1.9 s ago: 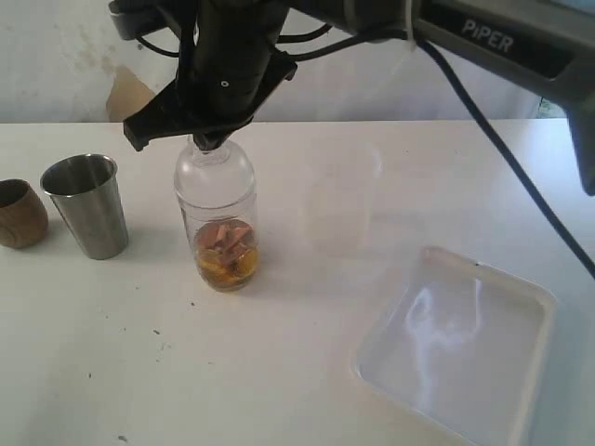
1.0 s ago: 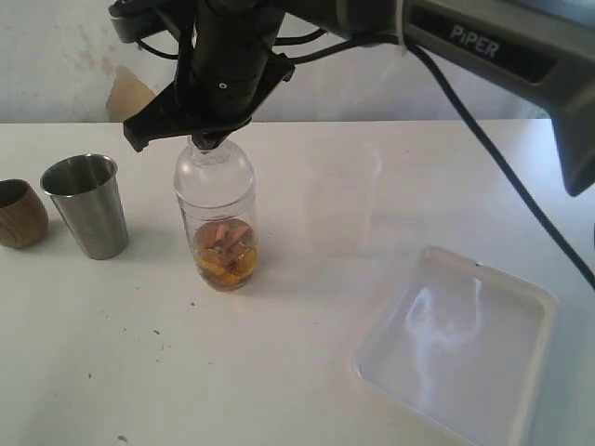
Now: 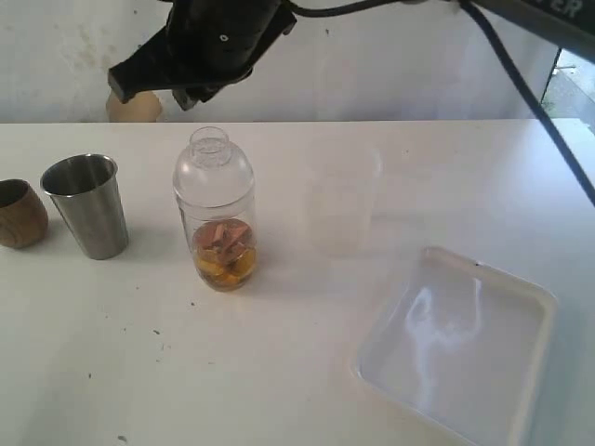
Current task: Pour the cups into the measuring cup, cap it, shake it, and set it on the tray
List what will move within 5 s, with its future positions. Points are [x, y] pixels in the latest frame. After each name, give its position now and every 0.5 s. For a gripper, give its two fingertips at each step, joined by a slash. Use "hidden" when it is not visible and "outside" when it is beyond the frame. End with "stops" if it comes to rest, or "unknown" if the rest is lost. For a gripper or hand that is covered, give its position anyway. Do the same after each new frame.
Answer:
clear shaker bottle with contents: [218, 213] [214, 211] [209, 209] [205, 208] [205, 209] [201, 211] stops
robot's right gripper: [178, 105]/[195, 98] [185, 131]/[185, 131] [190, 144]/[190, 144] [185, 128]/[185, 128] [168, 112]/[168, 112] [172, 141]/[172, 141] [164, 91]/[164, 91] [161, 142]/[161, 142] [150, 91]/[150, 91] [161, 134]/[161, 134] [137, 107]/[203, 74]

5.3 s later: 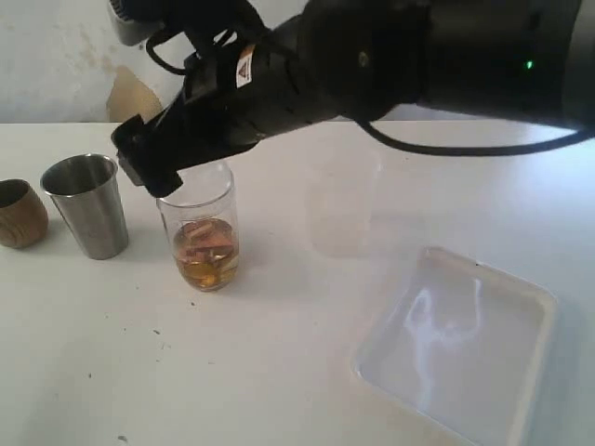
clear shaker bottle with contents: [199, 213] [199, 213] [199, 213] [198, 213] [197, 212] [194, 212] [190, 213] [186, 214] [162, 146] [128, 88] [102, 65]
robot's right gripper: [124, 170]/[213, 111] [149, 236]/[235, 183] [168, 256]/[246, 215] [151, 249]/[226, 211] [149, 241]/[225, 203] [144, 237]/[220, 200] [152, 248]/[222, 212] [154, 239]/[217, 213] [107, 138]/[184, 108] [114, 104]/[197, 74] [92, 93]/[182, 53]

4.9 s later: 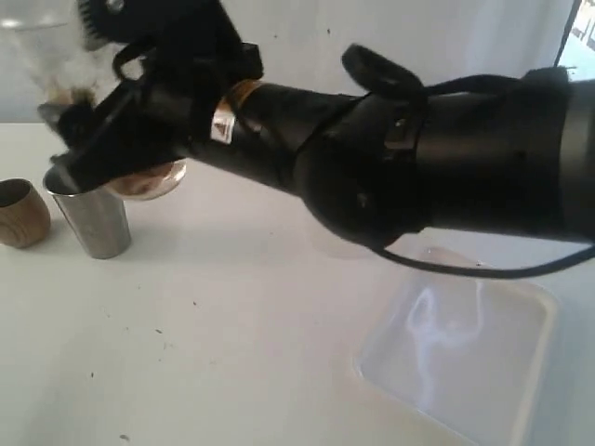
clear shaker bottle with contents: [95, 72] [132, 37] [269, 26] [401, 54] [469, 81] [453, 115] [436, 125] [430, 125] [430, 115] [432, 107] [434, 109]
robot's right gripper: [68, 104]/[160, 59] [78, 39]/[180, 4] [204, 25]/outside [389, 62]/[464, 31] [438, 116]/[505, 75] [428, 162]/[476, 108] [422, 160]/[462, 103] [427, 155]/[451, 90] [430, 145]/[446, 78] [435, 138]/[442, 69] [439, 138]/[438, 70]

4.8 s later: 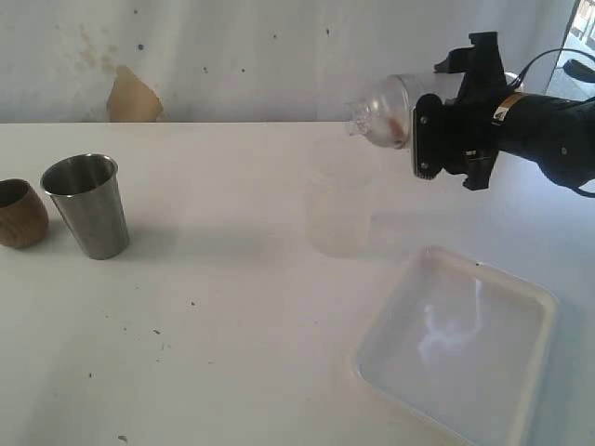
clear shaker bottle with contents: [433, 108] [434, 110] [434, 108] [434, 104] [434, 103] [434, 103] [434, 103] [434, 100] [434, 94] [434, 83] [436, 66]
robot's right gripper: [437, 138]/[440, 70] [440, 138]/[436, 70] [443, 134]/[434, 68] [444, 128]/[432, 62] [444, 128]/[432, 62] [444, 128]/[432, 63] [445, 127]/[431, 63] [446, 126]/[430, 63] [447, 118]/[428, 56] [445, 106]/[428, 42] [444, 89]/[429, 25]

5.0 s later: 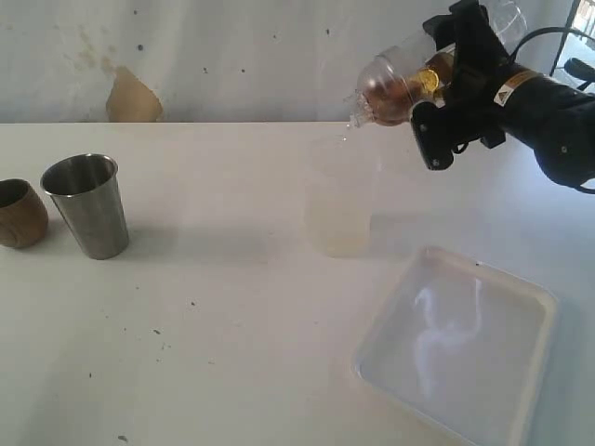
clear shaker bottle with contents: [436, 66] [437, 64] [436, 80] [436, 85] [435, 77] [434, 66] [433, 49] [427, 51] [418, 69] [414, 75] [412, 73]
robot's right gripper: [444, 89]/[429, 25] [442, 88]/[432, 22] [449, 108]/[424, 50] [450, 108]/[423, 51] [448, 98]/[422, 41] [446, 84]/[422, 25] [446, 76]/[422, 17] [447, 77]/[412, 27] [431, 82]/[385, 48] [426, 74]/[381, 40] [426, 74]/[381, 40]

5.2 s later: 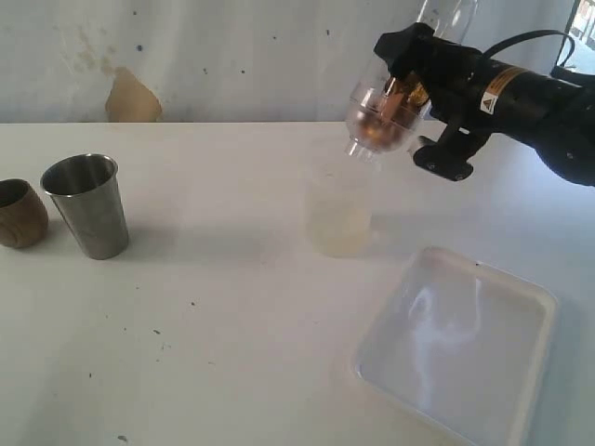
clear shaker bottle with contents: [411, 72] [407, 66] [404, 63] [403, 63] [402, 46] [402, 51] [403, 56] [400, 51] [387, 21] [395, 31] [379, 23]
robot's right gripper: [427, 75]/[381, 42] [419, 74]/[384, 26] [421, 64]/[379, 26] [419, 64]/[375, 31] [417, 47]/[374, 12] [418, 69]/[376, 33] [417, 68]/[376, 30] [411, 71]/[382, 20] [375, 53]/outside [366, 21]/[426, 15] [331, 20]/outside

